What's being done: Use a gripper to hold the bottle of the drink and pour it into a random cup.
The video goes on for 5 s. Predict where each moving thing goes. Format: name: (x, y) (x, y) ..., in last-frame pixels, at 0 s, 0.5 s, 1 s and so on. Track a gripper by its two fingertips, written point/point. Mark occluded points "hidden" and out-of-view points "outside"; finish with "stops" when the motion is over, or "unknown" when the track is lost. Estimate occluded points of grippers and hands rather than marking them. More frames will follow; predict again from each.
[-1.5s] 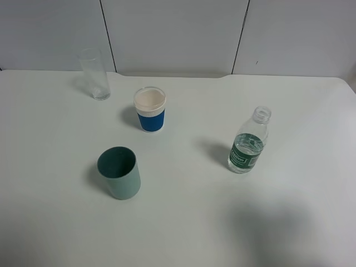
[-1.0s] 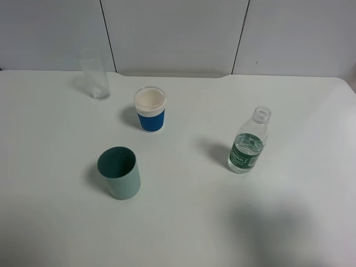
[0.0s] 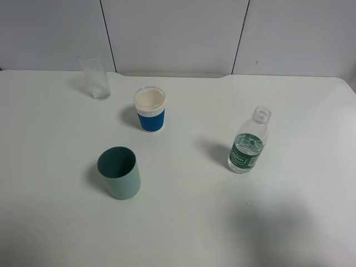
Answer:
black robot gripper: outside outside outside outside outside (321, 120)/(350, 106) (298, 152)/(337, 126) (288, 172)/(321, 149) (287, 179)/(316, 156) (284, 164)/(319, 134) (270, 168)/(303, 138)

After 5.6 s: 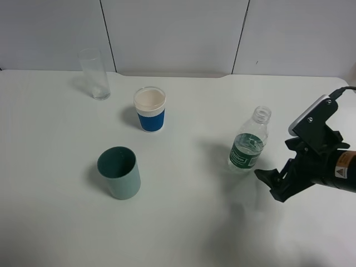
clear plastic bottle with green label: (249, 141) (249, 141) (251, 140) (251, 139) (252, 138) (254, 128) (254, 105) (254, 83) (253, 58) (223, 63) (199, 68)
black robot gripper: (255, 172)/(286, 142) (236, 172)/(265, 144) (235, 162)/(262, 137) (235, 159)/(260, 138) (241, 155)/(259, 139) (245, 145)/(262, 130) (245, 123)/(262, 109) (245, 100)/(262, 89) (243, 76)/(261, 66) (216, 77)/(234, 68) (193, 82)/(210, 72)

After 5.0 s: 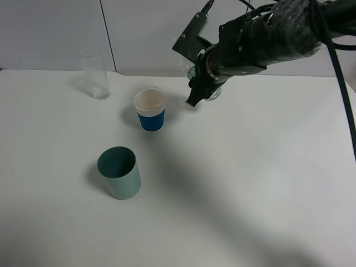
clear plastic bottle with green label: (199, 68) (201, 69) (197, 76) (182, 72) (187, 69) hidden hidden hidden hidden hidden hidden
black robot gripper: (193, 82)/(210, 72) (199, 82)/(214, 70) (198, 89)/(211, 74) (184, 85)/(197, 69) (190, 83)/(199, 64) (191, 79)/(199, 60) (191, 76)/(196, 56) (188, 70)/(192, 51) (186, 65)/(188, 45) (186, 63)/(187, 43) (188, 62)/(186, 42)

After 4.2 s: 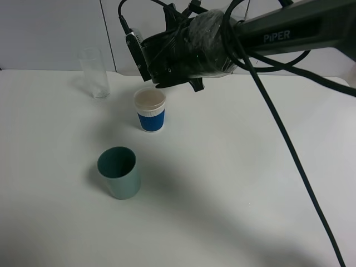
black robot gripper: (185, 63)/(187, 43) (187, 62)/(186, 42) (188, 61)/(186, 41) (190, 60)/(185, 40) (190, 59)/(185, 39) (191, 58)/(184, 38) (191, 57)/(184, 37) (191, 56)/(183, 37) (191, 55)/(182, 36) (190, 52)/(179, 34) (190, 46)/(176, 29)

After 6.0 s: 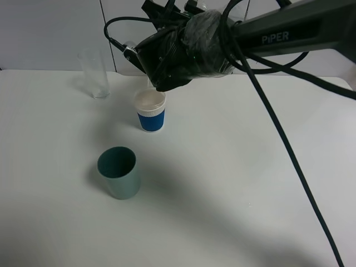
clear plastic bottle with green label: (176, 36) (175, 35) (175, 34) (175, 33) hidden hidden (202, 38) (218, 69) (234, 88) (229, 82) (237, 90)
black robot gripper: (189, 38)/(172, 24) (188, 37)/(172, 23) (188, 36)/(171, 23) (186, 37)/(170, 23) (178, 48)/(175, 32) (181, 51)/(199, 39) (195, 55)/(216, 48) (209, 84)/(228, 76) (224, 108)/(243, 96) (219, 103)/(237, 90) (225, 110)/(244, 97)

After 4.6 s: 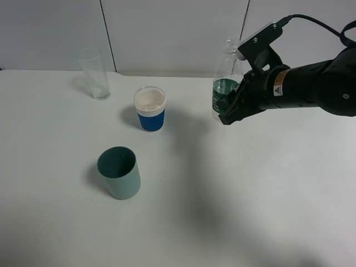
clear plastic bottle with green label: (228, 82) (238, 91) (239, 101) (241, 109) (241, 115) (239, 118) stops
black robot gripper: (218, 103)/(236, 90) (225, 111)/(244, 98) (227, 122)/(246, 107) (229, 129)/(246, 115) (230, 133)/(247, 119) (223, 136)/(250, 118) (220, 133)/(253, 115) (231, 108)/(271, 88) (286, 58)/(318, 42) (329, 20)/(355, 8) outside

